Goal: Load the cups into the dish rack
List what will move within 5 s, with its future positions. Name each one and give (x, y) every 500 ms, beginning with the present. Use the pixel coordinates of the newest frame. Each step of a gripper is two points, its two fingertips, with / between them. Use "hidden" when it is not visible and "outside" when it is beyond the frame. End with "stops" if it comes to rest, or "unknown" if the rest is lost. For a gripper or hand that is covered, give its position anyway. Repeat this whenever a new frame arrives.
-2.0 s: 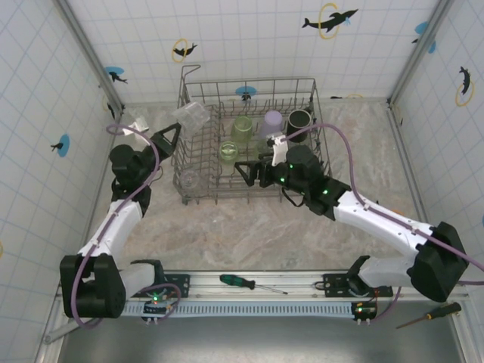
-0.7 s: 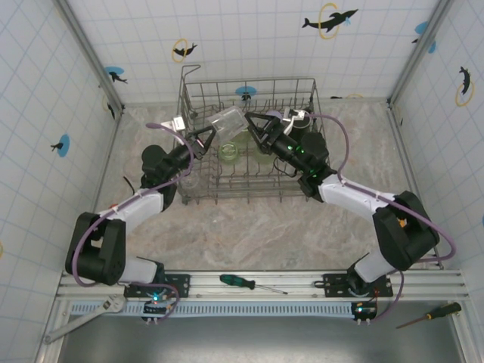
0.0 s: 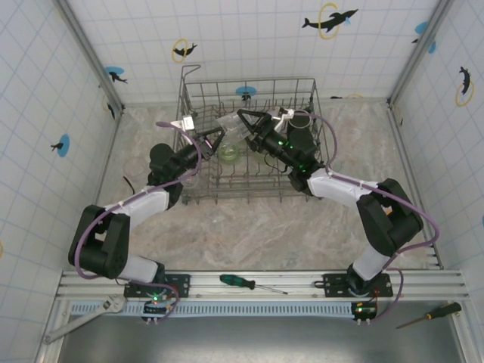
clear plastic cup: (235, 127) (238, 126) (241, 124) (237, 123) (230, 122) (208, 128) (196, 140) (193, 142) (192, 143) stops
robot's left gripper: (225, 129)/(226, 129) (225, 125)/(227, 125) (222, 126)/(232, 126) (211, 128)/(227, 131) (176, 122)/(201, 119) (137, 128)/(164, 117) (120, 145)/(144, 130) (124, 146)/(147, 132) (126, 147)/(149, 133) stops
robot's right gripper: (240, 111)/(240, 125) (242, 110)/(241, 120) (247, 108)/(248, 117) (246, 103)/(253, 110) (234, 105)/(246, 107) (198, 130)/(212, 121) (185, 142)/(198, 129) (184, 143)/(196, 129) (188, 146)/(199, 132) (185, 145)/(196, 132) (183, 146)/(194, 133)

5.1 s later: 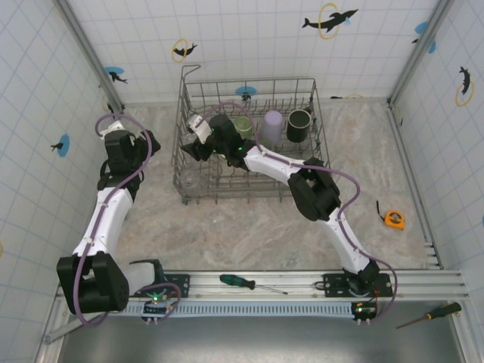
robot's left gripper: (127, 148)/(150, 133) (128, 148)/(150, 133) (128, 148)/(150, 133) (128, 148)/(150, 133) (124, 149)/(147, 133) (126, 158)/(147, 142) (127, 162)/(150, 148) (133, 161)/(153, 151) (140, 163)/(154, 157) (143, 164)/(152, 160) (146, 159)/(147, 159)
robot's right gripper: (183, 147)/(194, 133) (182, 148)/(195, 131) (181, 145)/(197, 126) (181, 128)/(199, 106) (202, 135)/(222, 114) (236, 155)/(261, 136) (260, 169)/(287, 155) (267, 173)/(295, 161) (271, 174)/(298, 164) stops

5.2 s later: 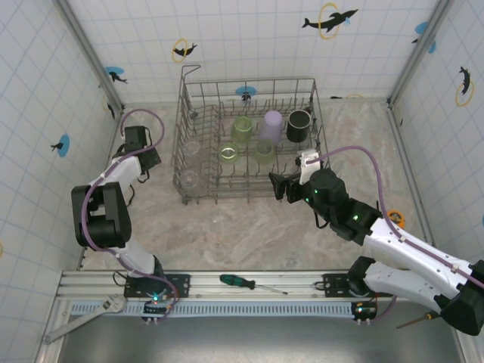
clear plastic cup: hidden hidden hidden (137, 139) (148, 121) (176, 117) (198, 116) (213, 116) (229, 116) (237, 122) (245, 127)
robot's left gripper: (146, 160)/(147, 159) (147, 154)/(148, 154) (147, 144)/(148, 144) (149, 135)/(150, 134) (152, 120)/(152, 120) (175, 117)/(175, 117) (200, 121)/(200, 121) (215, 120)/(215, 120) (225, 122)/(226, 122) (236, 128)/(236, 128) (242, 132)/(242, 132)
robot's right gripper: (271, 174)/(298, 165) (271, 174)/(298, 165) (266, 178)/(293, 170) (263, 181)/(289, 173) (258, 180)/(283, 173) (247, 168)/(270, 163) (244, 144)/(262, 144) (241, 132)/(252, 137) (247, 119)/(253, 130) (251, 113)/(252, 127) (251, 113)/(251, 123)

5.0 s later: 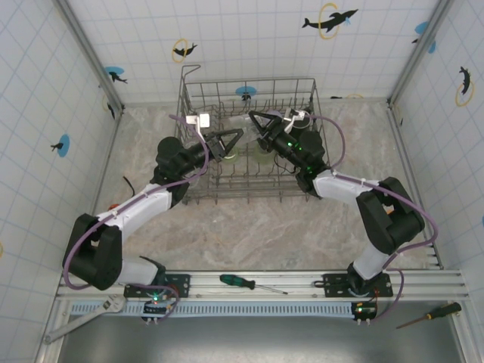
clear plastic cup: (245, 127) (242, 124) (240, 120) (230, 118) (218, 120) (207, 123) (200, 126) (198, 129) stops
robot's left gripper: (242, 132)/(242, 132) (238, 132)/(245, 134) (217, 115)/(236, 119) (154, 111)/(181, 104) (146, 126)/(171, 116) (142, 135)/(167, 124) (145, 136)/(168, 125) stops
robot's right gripper: (251, 113)/(251, 123) (250, 115)/(250, 124) (247, 105)/(249, 114) (234, 103)/(242, 108) (208, 105)/(222, 103) (194, 116)/(208, 108) (189, 121)/(202, 110) (187, 125)/(199, 113) (188, 125)/(200, 113) (187, 125)/(200, 112) (183, 123)/(195, 112)

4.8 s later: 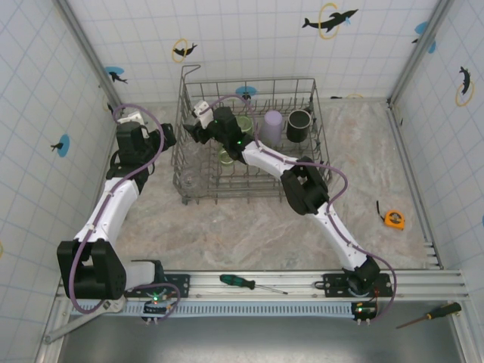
clear plastic cup: (193, 150) (193, 150) (193, 150) (193, 150) (193, 150) (196, 150) (202, 150) (205, 150) (207, 150) (208, 152) (208, 154)
clear plastic cup: (197, 132) (198, 132) (198, 132) (199, 130) (199, 128) (201, 127) (203, 125) (204, 124) (206, 123) (206, 126) (207, 129)
gray wire dish rack: (250, 141) (250, 141) (250, 141) (250, 141) (250, 141) (254, 140) (261, 139) (263, 138) stops
robot's left gripper: (147, 137)/(170, 126) (147, 137)/(170, 126) (146, 137)/(169, 126) (145, 137)/(168, 126) (148, 139)/(170, 128) (153, 134)/(174, 123) (168, 130)/(189, 120) (171, 130)/(192, 120) stops
robot's right gripper: (184, 125)/(197, 113) (183, 121)/(197, 110) (187, 115)/(202, 105) (191, 100)/(208, 90) (194, 118)/(208, 106) (195, 129)/(208, 115) (200, 129)/(212, 115) (200, 127)/(211, 113) (199, 126)/(209, 113) (198, 128)/(209, 118) (194, 130)/(210, 115)

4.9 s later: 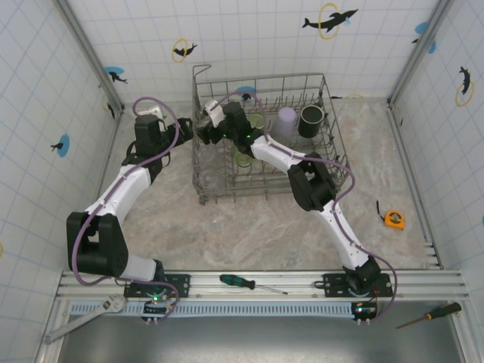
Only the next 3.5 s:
robot's left gripper: (170, 131)/(192, 122) (167, 131)/(190, 122) (152, 130)/(178, 120) (136, 167)/(162, 155) (129, 193)/(153, 181) (132, 197)/(158, 188) (138, 192)/(163, 186) (140, 192)/(165, 186)
robot's right gripper: (193, 130)/(208, 116) (197, 120)/(217, 103) (222, 80)/(250, 65) (324, 110)/(357, 110) (351, 162)/(380, 170) (354, 177)/(381, 188) (352, 186)/(379, 196) (347, 180)/(373, 187)

